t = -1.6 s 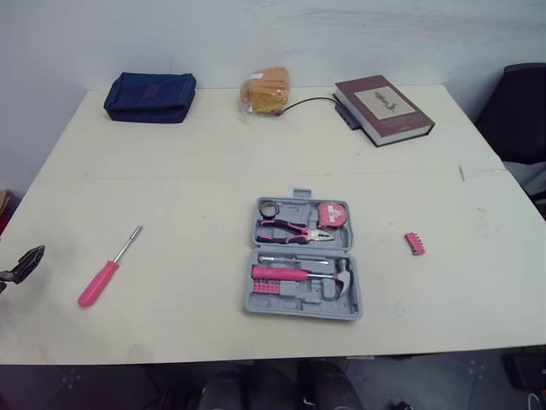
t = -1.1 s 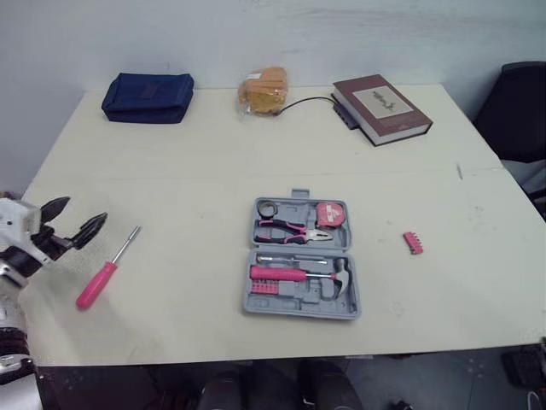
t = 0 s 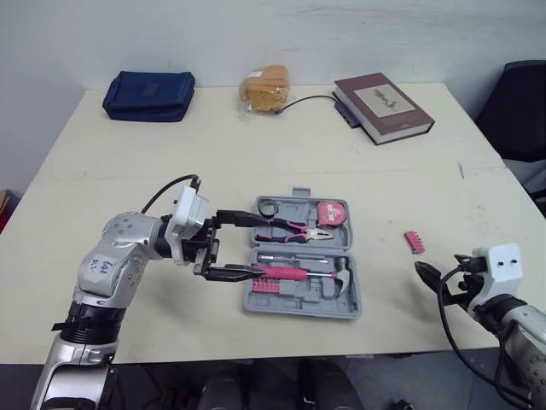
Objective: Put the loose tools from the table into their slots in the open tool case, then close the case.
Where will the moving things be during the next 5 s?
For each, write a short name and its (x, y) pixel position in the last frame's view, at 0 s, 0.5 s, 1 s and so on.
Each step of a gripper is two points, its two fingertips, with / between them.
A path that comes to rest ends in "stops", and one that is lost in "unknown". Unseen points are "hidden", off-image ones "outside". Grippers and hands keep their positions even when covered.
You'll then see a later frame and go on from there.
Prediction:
pink screwdriver bit holder: (415, 243) (415, 243) (413, 242) (405, 238) (386, 241) (358, 259) (330, 277) (315, 285) (309, 286) (304, 286) (304, 288)
left gripper: (273, 222)/(267, 272) (273, 224)/(269, 275) (274, 227)/(271, 277) (276, 229)/(271, 280) (274, 230)/(266, 282) (265, 238)/(256, 289) (257, 245)/(247, 296) stops
right gripper: (415, 262)/(454, 255) (405, 256)/(441, 247) (398, 249)/(427, 240) (399, 244)/(408, 237) (384, 249)/(392, 238) (357, 267)/(364, 255) (330, 285)/(335, 271) (316, 292)/(321, 278) (311, 292)/(316, 278) (307, 291)/(313, 277) (313, 292)/(317, 271)

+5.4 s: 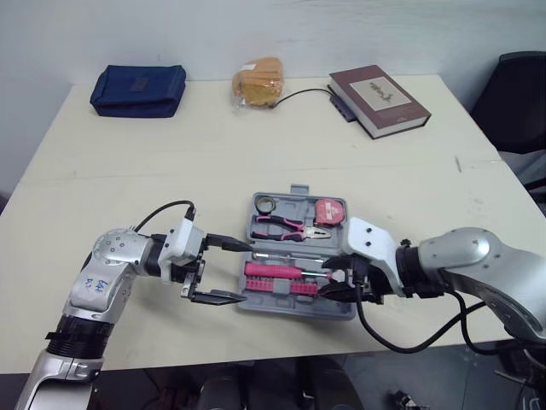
pink-handled screwdriver: hidden hidden hidden hidden (108, 268) (108, 268) (112, 266) (113, 265) (113, 265) (114, 265) (155, 246)
left gripper: (255, 249)/(247, 299) (255, 248)/(248, 298) (255, 247)/(249, 297) (255, 246)/(249, 295) (185, 216)/(196, 256) (64, 238)/(69, 247) (34, 263)/(36, 265) (43, 270)/(63, 281) (86, 267)/(114, 287) (111, 263)/(129, 277) (150, 245)/(160, 256)
right gripper: (317, 293)/(321, 266) (313, 290)/(316, 271) (309, 287)/(310, 276) (305, 287)/(306, 282) (384, 291)/(403, 263) outside (536, 376)/(538, 344) (510, 378)/(527, 338) (439, 332)/(474, 285) (378, 306)/(411, 251) (358, 313)/(383, 254)

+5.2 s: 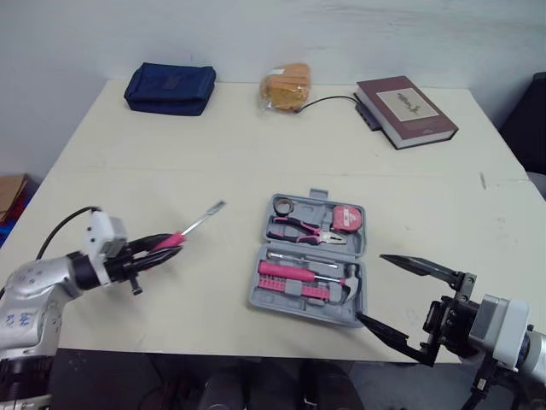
pink-handled screwdriver: (182, 233) (275, 289) (298, 298) (302, 302) (303, 303) (302, 304) (304, 305) (302, 305) (302, 305) (309, 303) (311, 304)
left gripper: (176, 235)/(183, 247) (265, 282)/(263, 298) (287, 289)/(283, 304) (296, 284)/(291, 316) (301, 287)/(297, 315) (299, 299)/(296, 304) (301, 300)/(299, 305) (296, 281)/(294, 285) (260, 237)/(260, 239) (274, 240)/(273, 244) (273, 243)/(272, 246)
right gripper: (355, 314)/(379, 255) (361, 334)/(386, 279) (363, 339)/(392, 286) (363, 334)/(395, 283) (361, 335)/(393, 285) (358, 337)/(389, 289) (356, 337)/(388, 290) (389, 312)/(430, 284) (411, 288)/(415, 284) (369, 271)/(371, 267) (357, 256)/(360, 253)

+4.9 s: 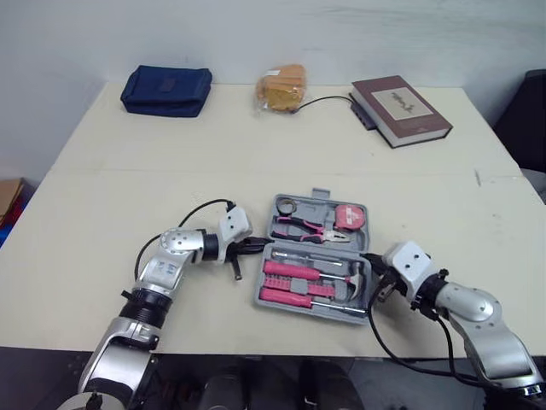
pink screwdriver bit holder: (321, 290) (319, 295) (318, 293) (318, 293) (318, 290) (318, 285) (317, 280) (315, 267) (312, 268) hidden hidden
pink-handled screwdriver: (311, 303) (311, 309) (309, 307) (309, 307) (309, 303) (308, 298) (308, 292) (304, 278) (301, 278) hidden hidden
gray plastic tool case: (317, 259) (309, 262) (309, 261) (310, 261) (310, 257) (311, 250) (312, 244) (317, 229) (312, 255) (306, 261) (312, 262)
left gripper: (275, 241)/(274, 244) (265, 251)/(264, 255) (234, 225)/(247, 242) (234, 214)/(256, 231) (248, 213)/(267, 225) (258, 212)/(268, 220) (268, 210)/(269, 215) (271, 194)/(275, 198) (241, 198)/(253, 225) (206, 199)/(222, 218) (270, 203)/(275, 211)
right gripper: (359, 256)/(362, 254) (351, 253)/(354, 250) (376, 253)/(402, 239) (369, 239)/(403, 228) (358, 228)/(383, 223) (356, 225)/(371, 220) (355, 222)/(359, 217) (363, 218)/(367, 214) (375, 259)/(392, 245) (410, 294)/(444, 276) (354, 306)/(366, 298)

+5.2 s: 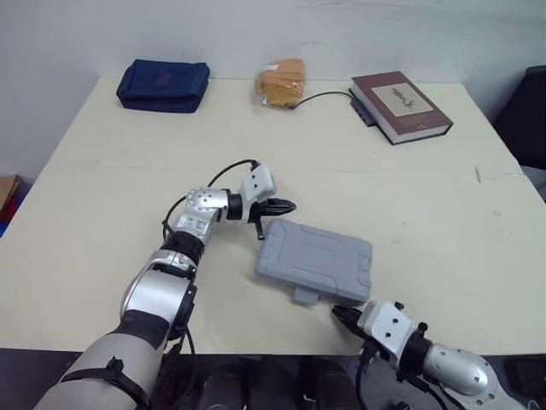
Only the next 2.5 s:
gray plastic tool case: (315, 262) (320, 264) (324, 265) (326, 265) (324, 264) (316, 262)
left gripper: (296, 205)/(296, 208) (281, 236)/(280, 240) (268, 254)/(267, 258) (294, 260)/(293, 263) (345, 264)/(343, 268) (339, 264)/(337, 268)
right gripper: (332, 311)/(334, 307) (348, 290)/(350, 286) (377, 282)/(380, 278) (391, 285)/(395, 280) (359, 281)/(362, 277) (347, 277)/(350, 273)

